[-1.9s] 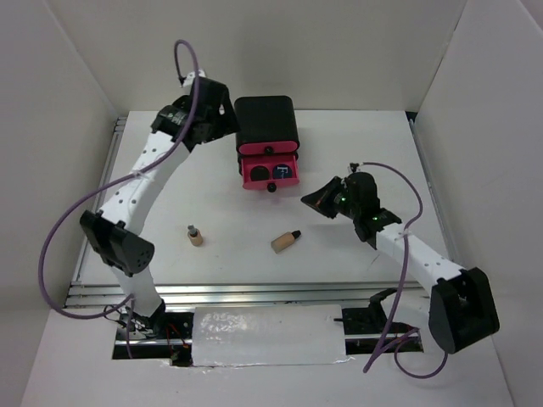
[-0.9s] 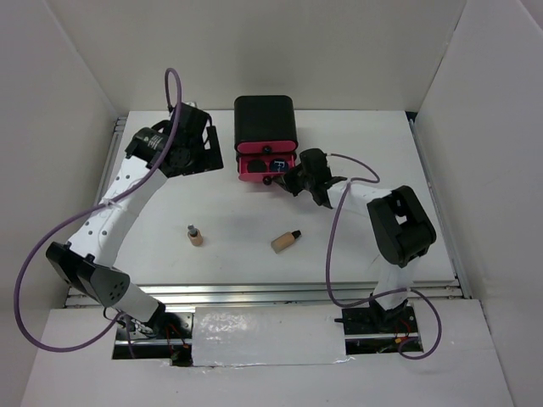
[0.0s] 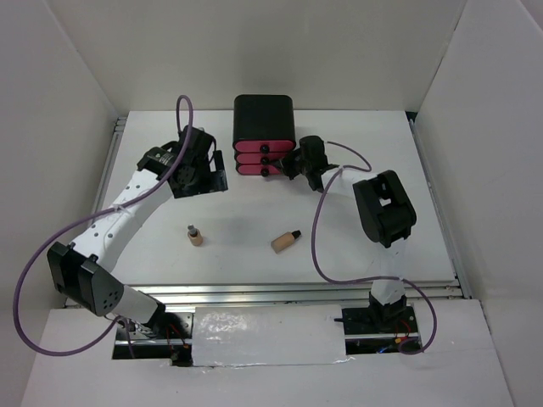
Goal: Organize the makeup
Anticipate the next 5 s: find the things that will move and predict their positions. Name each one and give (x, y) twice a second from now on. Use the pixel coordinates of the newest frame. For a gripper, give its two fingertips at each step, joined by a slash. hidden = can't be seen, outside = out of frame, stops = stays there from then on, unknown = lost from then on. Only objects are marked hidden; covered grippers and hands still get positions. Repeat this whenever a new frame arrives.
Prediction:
robot's left gripper: (192, 193)/(222, 188) (194, 197)/(224, 191) (202, 196)/(230, 190) (200, 192)/(229, 187) (198, 191)/(227, 186) (199, 196)/(228, 193) (201, 201)/(229, 199) (200, 204)/(228, 203) (198, 206)/(226, 204) (190, 211)/(219, 209) (173, 208)/(205, 201)
robot's right gripper: (272, 162)/(272, 162) (272, 164)/(275, 173) (269, 166)/(272, 177) (265, 164)/(268, 175) (262, 164)/(264, 175) (258, 166)/(260, 176) (260, 165)/(262, 174) (261, 167)/(263, 174) (262, 182)/(263, 189) (262, 182)/(266, 198) (259, 170)/(266, 188)

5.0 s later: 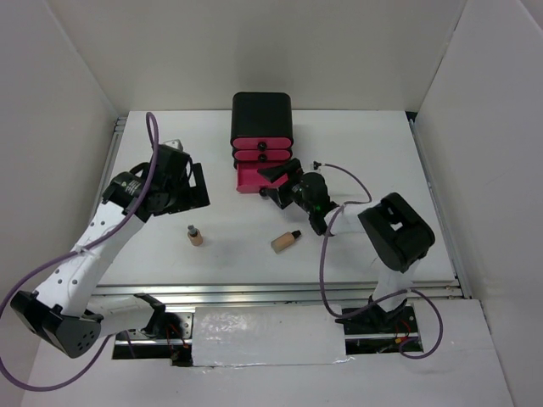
slim foundation bottle: (195, 236) (195, 236) (195, 236) (195, 236) (196, 235) (206, 227) (237, 204) (246, 205) (245, 205) (242, 202) (250, 191)
robot's left gripper: (174, 207)/(206, 200) (174, 225)/(205, 219) (181, 235)/(205, 230) (184, 231)/(201, 227) (188, 232)/(197, 230) (200, 222)/(207, 220) (234, 204)/(240, 200) (243, 203)/(249, 199) (241, 203)/(247, 199) (208, 173)/(231, 156) (170, 191)/(197, 174)
robot's right gripper: (259, 170)/(266, 189) (263, 182)/(277, 198) (267, 187)/(285, 200) (269, 189)/(288, 201) (269, 191)/(288, 202) (256, 206)/(274, 201) (240, 219)/(253, 196) (243, 216)/(254, 195) (247, 214)/(252, 202) (244, 214)/(251, 205) (239, 179)/(249, 184)

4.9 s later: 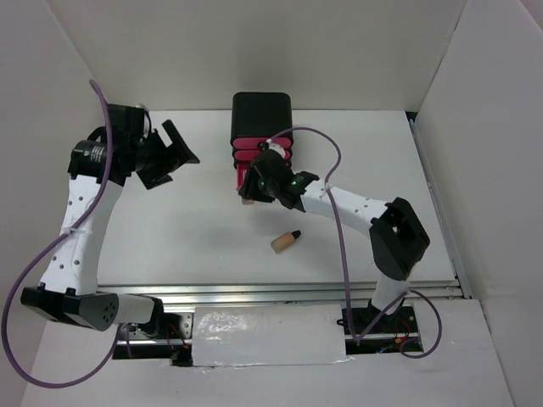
slim foundation bottle: (248, 194) (258, 182) (262, 180) (262, 177) (262, 171) (262, 171) hidden hidden (262, 184) stops
robot's left gripper: (172, 178)/(198, 160) (165, 197)/(193, 182) (163, 204)/(191, 189) (164, 211)/(192, 196) (165, 210)/(194, 196) (184, 211)/(211, 202) (241, 216)/(267, 223) (264, 222)/(283, 237) (275, 231)/(290, 243) (277, 235)/(285, 242) (276, 197)/(282, 206)
robot's right gripper: (241, 192)/(253, 194) (254, 178)/(261, 188) (260, 173)/(264, 184) (263, 167)/(266, 178) (257, 160)/(264, 182) (268, 154)/(279, 179) (328, 191)/(344, 214) (338, 197)/(358, 216) (332, 202)/(354, 218) (333, 197)/(356, 212) (337, 193)/(361, 206)

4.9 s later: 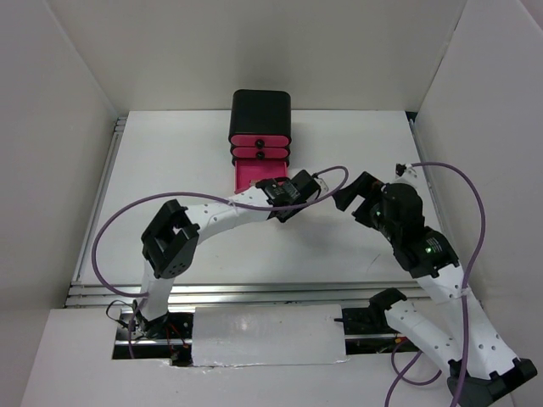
pink bottom drawer: (261, 179) (261, 179) (261, 179) (261, 179) (261, 179) (261, 179) (261, 179) (261, 179) (259, 176) (258, 170) (258, 162)
slim foundation bottle: (262, 184) hidden hidden hidden hidden (262, 184) (262, 184) (262, 184) (260, 181) (260, 171) hidden
robot's left gripper: (276, 202)/(282, 211) (270, 178)/(273, 189) (265, 158)/(268, 169) (259, 162)/(262, 172) (258, 158)/(266, 182) (253, 145)/(267, 167) (202, 135)/(234, 139) (179, 168)/(213, 167) (174, 175)/(209, 175) (179, 181)/(212, 183) (184, 181)/(217, 184)
robot's right gripper: (336, 193)/(360, 206) (346, 190)/(370, 203) (348, 190)/(375, 202) (345, 188)/(372, 199) (345, 186)/(372, 197) (339, 186)/(365, 196) (302, 220)/(302, 220) (270, 213)/(270, 213) (260, 201)/(260, 201) (258, 188)/(258, 188) (261, 170)/(261, 170)

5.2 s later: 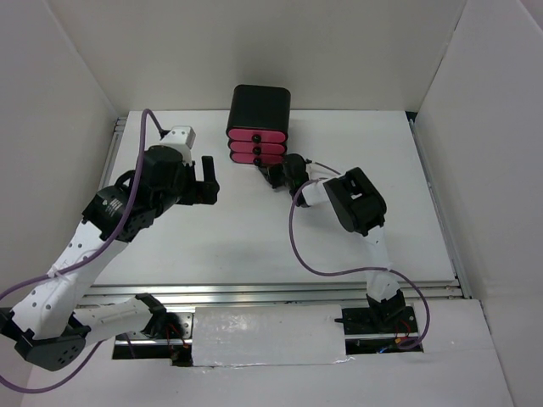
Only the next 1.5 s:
robot's left gripper: (185, 183)/(218, 186) (191, 179)/(223, 179) (154, 161)/(187, 151) (117, 189)/(151, 175)
robot's right gripper: (261, 167)/(261, 167) (277, 170)/(281, 192) (323, 138)/(349, 152) (409, 176)/(445, 186)

